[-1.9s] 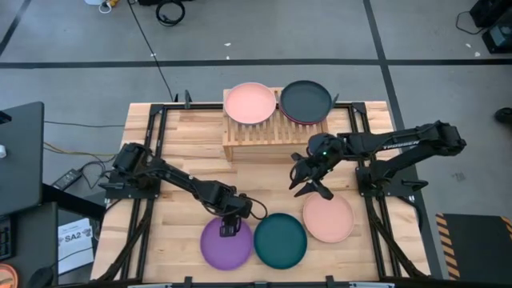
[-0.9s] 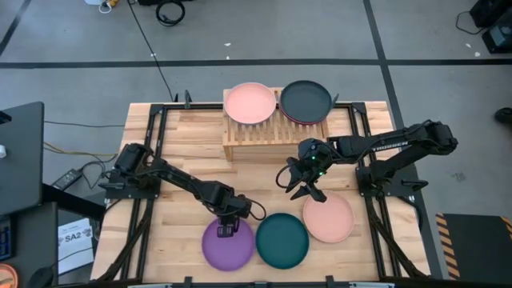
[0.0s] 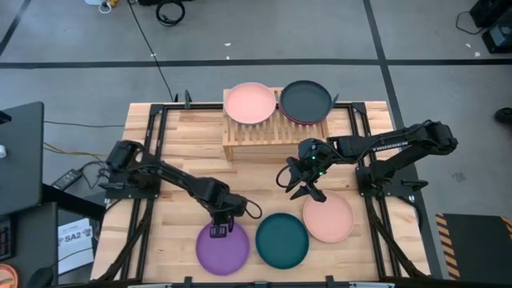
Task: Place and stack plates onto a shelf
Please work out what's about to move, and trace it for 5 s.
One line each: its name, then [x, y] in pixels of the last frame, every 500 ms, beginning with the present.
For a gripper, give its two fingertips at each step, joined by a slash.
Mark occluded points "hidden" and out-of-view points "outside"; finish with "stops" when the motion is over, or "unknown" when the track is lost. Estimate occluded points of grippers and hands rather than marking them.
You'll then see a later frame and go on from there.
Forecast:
purple plate: [222, 247] [222, 243] [235, 204] [246, 162] [247, 110] [250, 93] [251, 97] stops
robot's left gripper: [224, 222]/[224, 222] [224, 216]/[224, 217] [230, 186]/[230, 186] [234, 145]/[234, 145] [234, 98]/[234, 98] [228, 92]/[228, 92] [231, 99]/[231, 99] stops

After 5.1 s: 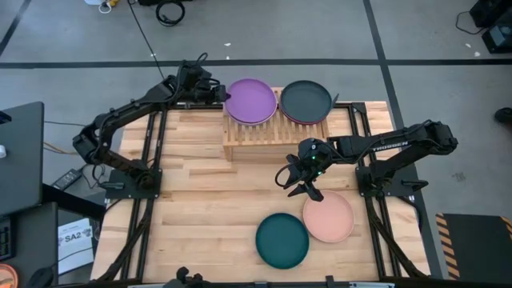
teal plate: [282, 241] [282, 241] [282, 241] [282, 241] [282, 241] [283, 241] [283, 240] [283, 240] [284, 240] [284, 240] [285, 229]
robot's left gripper: [226, 98]/[231, 97] [225, 97]/[229, 98] [238, 124]/[241, 129] [246, 155]/[247, 163] [247, 164]/[247, 173] [247, 164]/[247, 173] [247, 164]/[246, 173] [247, 164]/[246, 173] [247, 164]/[246, 173] [243, 165]/[243, 173] [235, 171]/[234, 180]
robot's right gripper: [288, 196]/[285, 190] [288, 196]/[285, 190] [287, 197]/[284, 191] [289, 208]/[287, 201] [289, 213]/[288, 205] [285, 221]/[283, 214] [283, 216]/[282, 209] [284, 218]/[283, 212] [283, 215]/[283, 215] [280, 213]/[280, 213] [282, 207]/[282, 207]

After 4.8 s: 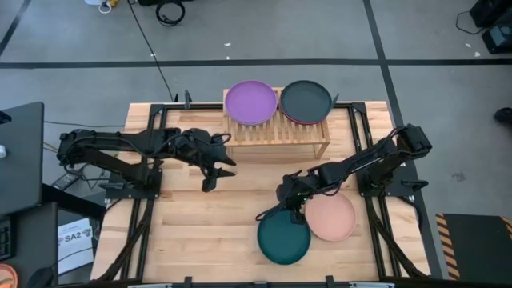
teal plate: [284, 238] [286, 216] [290, 152] [304, 102] [307, 94] [308, 93] [307, 93] [307, 96] [306, 98] stops
robot's right gripper: [279, 210]/[279, 210] [285, 190]/[285, 190] [301, 131]/[301, 131] [326, 92]/[326, 92] [331, 85]/[331, 85] [331, 84]/[331, 84] [330, 87]/[330, 87] [329, 91]/[330, 90] [327, 91]/[332, 90] [324, 92]/[333, 89] [316, 98]/[322, 94]

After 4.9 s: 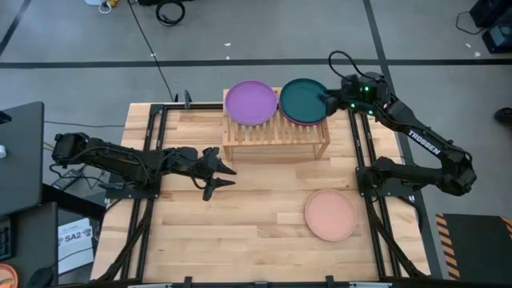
pink plate: [330, 215] [330, 215] [330, 215] [330, 215] [330, 215] [330, 215] [330, 216] [324, 224] [302, 222] [276, 217] [262, 204]
robot's right gripper: [318, 95]/[324, 92] [306, 116]/[309, 111] [301, 157]/[299, 150] [302, 194]/[299, 185] [306, 202]/[303, 193] [311, 204]/[307, 195] [314, 203]/[311, 197] [313, 203]/[313, 202] [306, 204]/[306, 204] [285, 196]/[285, 196] [276, 185]/[276, 185]

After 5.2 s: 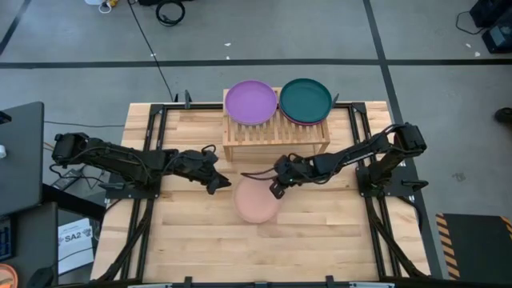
pink plate: [257, 198] [252, 189] [249, 189] [248, 192] [247, 195] [245, 197] [244, 198] [243, 199] [238, 204] [232, 216] [235, 219]
robot's left gripper: [229, 181]/[231, 185] [229, 180]/[231, 183] [228, 180]/[230, 183] [228, 181]/[229, 182] [228, 181]/[229, 182] [228, 182]/[229, 182] [227, 183]/[227, 183] [226, 185]/[226, 185] [222, 189]/[222, 189] [219, 198]/[219, 198] [226, 201]/[226, 201]
robot's right gripper: [275, 180]/[275, 180] [269, 173]/[270, 173] [267, 172]/[267, 172] [265, 176]/[266, 175] [260, 181]/[262, 178] [258, 186]/[261, 181] [255, 189]/[257, 184] [254, 189]/[256, 185] [258, 190]/[260, 186] [265, 204]/[267, 200] [285, 207]/[287, 202]

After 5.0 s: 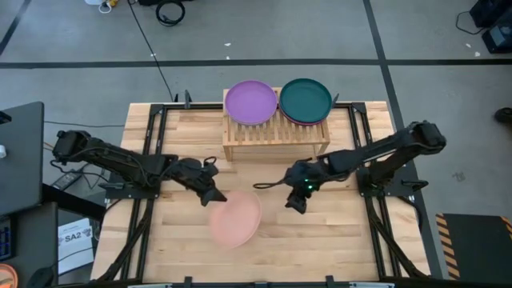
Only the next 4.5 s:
pink plate: [235, 219] [243, 210] [247, 159] [241, 107] [244, 92] [248, 94] [249, 96] [250, 98] stops
robot's left gripper: [226, 201]/[226, 201] [234, 189]/[234, 189] [233, 149]/[233, 149] [220, 95]/[220, 95] [223, 90]/[223, 90] [226, 93]/[227, 93] [226, 93]/[227, 93] [225, 93]/[229, 93] [227, 90]/[231, 90] [229, 96]/[231, 101]
robot's right gripper: [285, 207]/[287, 202] [298, 201]/[296, 194] [307, 191]/[305, 182] [307, 193]/[305, 185] [307, 194]/[305, 185] [307, 194]/[305, 185] [307, 194]/[305, 185] [307, 194]/[305, 185] [307, 193]/[305, 185] [316, 183]/[314, 175]

